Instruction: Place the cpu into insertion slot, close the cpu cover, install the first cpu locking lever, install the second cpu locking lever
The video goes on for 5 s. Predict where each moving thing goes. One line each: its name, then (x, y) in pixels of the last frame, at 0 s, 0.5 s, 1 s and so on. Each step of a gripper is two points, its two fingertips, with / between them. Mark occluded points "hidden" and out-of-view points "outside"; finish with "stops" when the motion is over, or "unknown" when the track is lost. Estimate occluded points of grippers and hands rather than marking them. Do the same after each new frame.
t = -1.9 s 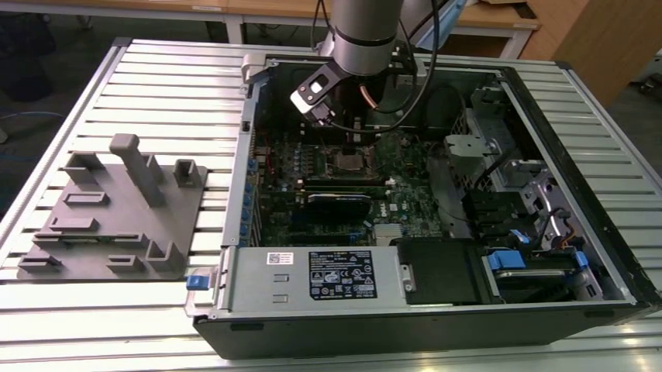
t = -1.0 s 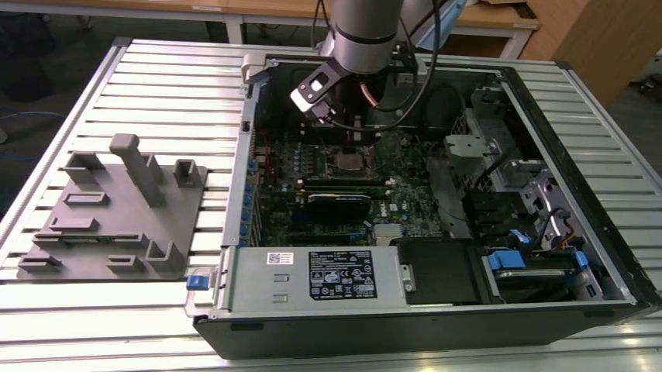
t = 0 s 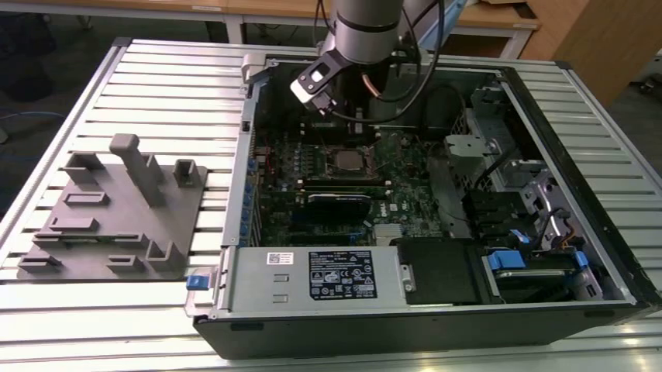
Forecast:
gripper: (350, 150)/(350, 150) (350, 147)/(350, 147) (350, 146)/(350, 146) (351, 146)/(351, 146) (351, 144)/(351, 144) (351, 143)/(351, 142) (351, 142)/(351, 142) (351, 142)/(351, 142) (353, 142)/(353, 142) (358, 142)/(358, 142) (368, 143)/(368, 142)

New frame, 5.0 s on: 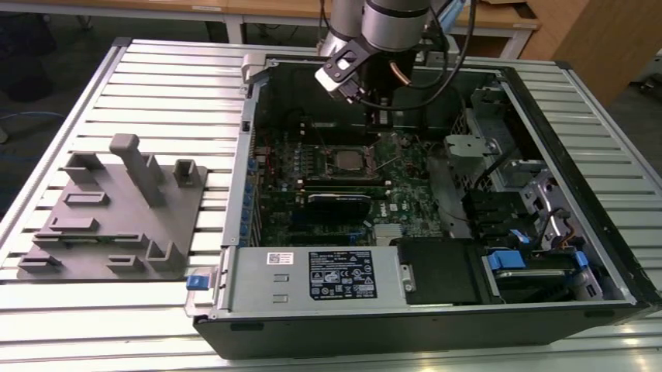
gripper: (368, 143)/(368, 142) (376, 143)/(376, 143) (384, 143)/(384, 143) (391, 143)/(391, 143) (398, 143)/(398, 143) (406, 143)/(406, 143) (411, 143)/(411, 143) (410, 146)/(410, 146) stops

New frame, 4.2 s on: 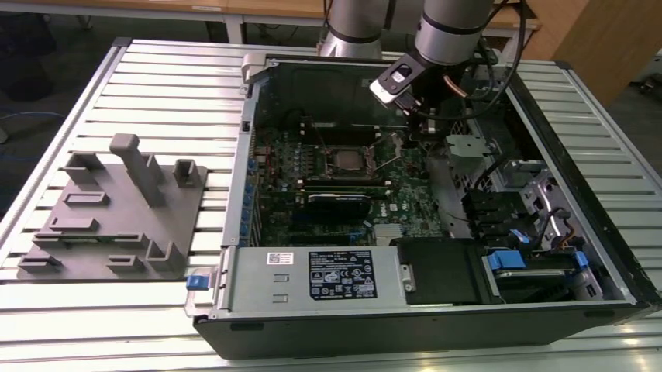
gripper: (409, 149)/(409, 149) (409, 149)/(409, 149) (408, 149)/(408, 149) (405, 149)/(405, 149) (404, 149)/(404, 149) (404, 149)/(404, 149) (402, 149)/(402, 149) (400, 149)/(400, 149) (399, 149)/(399, 149) (395, 150)/(395, 150) (393, 150)/(393, 150)

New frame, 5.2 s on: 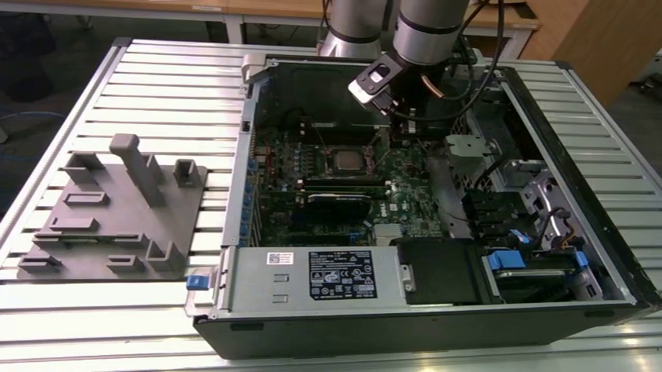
metal cpu cover: (379, 148) (377, 147) (375, 147) (372, 146) (370, 146) (370, 146) (369, 146) (366, 147) (362, 148) (359, 150) (357, 153)
gripper: (393, 150)/(393, 150) (393, 150)/(393, 150) (392, 150)/(392, 150) (389, 150)/(389, 150) (387, 150)/(387, 150) (386, 150)/(386, 150) (386, 150)/(386, 150) (384, 150)/(384, 150) (380, 150)/(380, 150) (375, 150)/(375, 150) (373, 150)/(373, 150)

